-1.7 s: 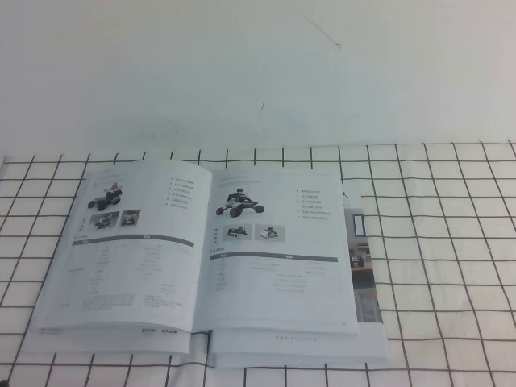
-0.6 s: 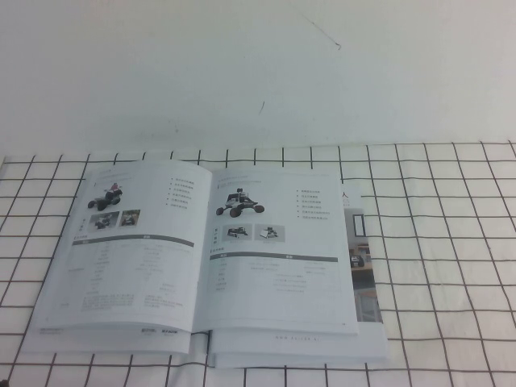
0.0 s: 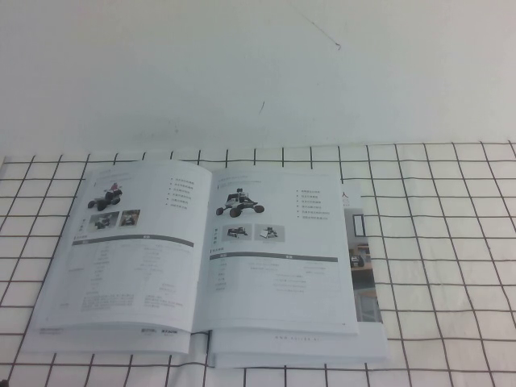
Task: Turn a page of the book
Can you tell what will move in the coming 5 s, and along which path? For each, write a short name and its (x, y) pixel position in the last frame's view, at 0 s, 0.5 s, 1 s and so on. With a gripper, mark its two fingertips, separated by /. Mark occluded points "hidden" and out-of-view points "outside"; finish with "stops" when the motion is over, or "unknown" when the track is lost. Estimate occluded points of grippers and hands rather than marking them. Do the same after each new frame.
robot's left gripper: outside outside outside outside outside outside outside (129, 225)/(129, 225) (153, 266)/(153, 266) (152, 274)/(152, 274) (148, 281)/(148, 281)
robot's right gripper: outside outside outside outside outside outside outside outside (380, 250)/(380, 250) (329, 246)/(346, 237) (325, 274)/(350, 267)

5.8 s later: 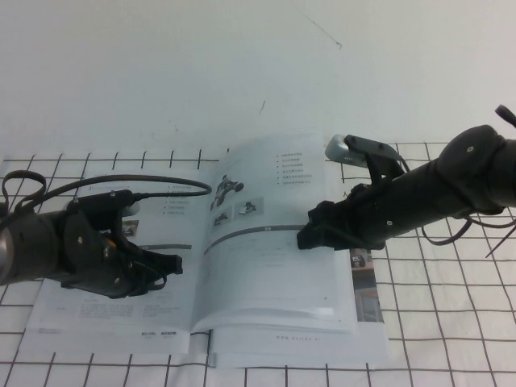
printed book page: (268, 231) (260, 216) (252, 214) (244, 213) (237, 212) (234, 212) (213, 218) (163, 235) (132, 245) stops
robot's left gripper: (148, 282)/(148, 282) (148, 281)/(148, 281) (146, 257)/(146, 257) (179, 268)/(179, 268) (348, 340)/(348, 341) (336, 305)/(336, 305) (256, 257)/(256, 257) (156, 287)/(156, 287) (156, 313)/(156, 313) (141, 224)/(141, 224) (162, 377)/(162, 377)
robot's right gripper: (302, 242)/(328, 243) (288, 205)/(313, 207) (265, 187)/(287, 191) (250, 166)/(271, 173) (248, 166)/(268, 174) (244, 170)/(263, 178) (238, 166)/(255, 174) (255, 214)/(270, 207) (258, 293)/(258, 293) (263, 237)/(263, 237) (458, 215)/(459, 215)

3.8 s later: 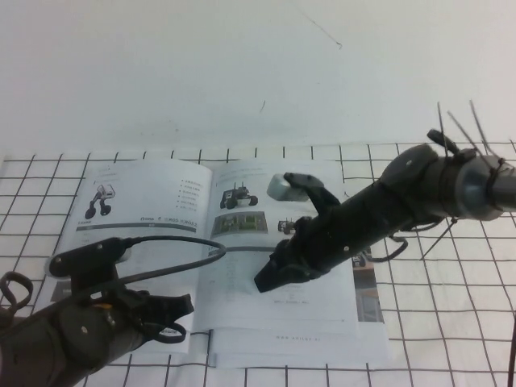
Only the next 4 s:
robot's left gripper: (153, 308)/(154, 308) (153, 278)/(153, 278) (173, 305)/(173, 305) (60, 334)/(60, 334) (18, 213)/(18, 213) (20, 212)/(20, 212) (36, 223)/(36, 223) outside outside
robot's right gripper: (261, 284)/(265, 283) (254, 274)/(254, 274) (353, 223)/(353, 223) outside outside outside stops

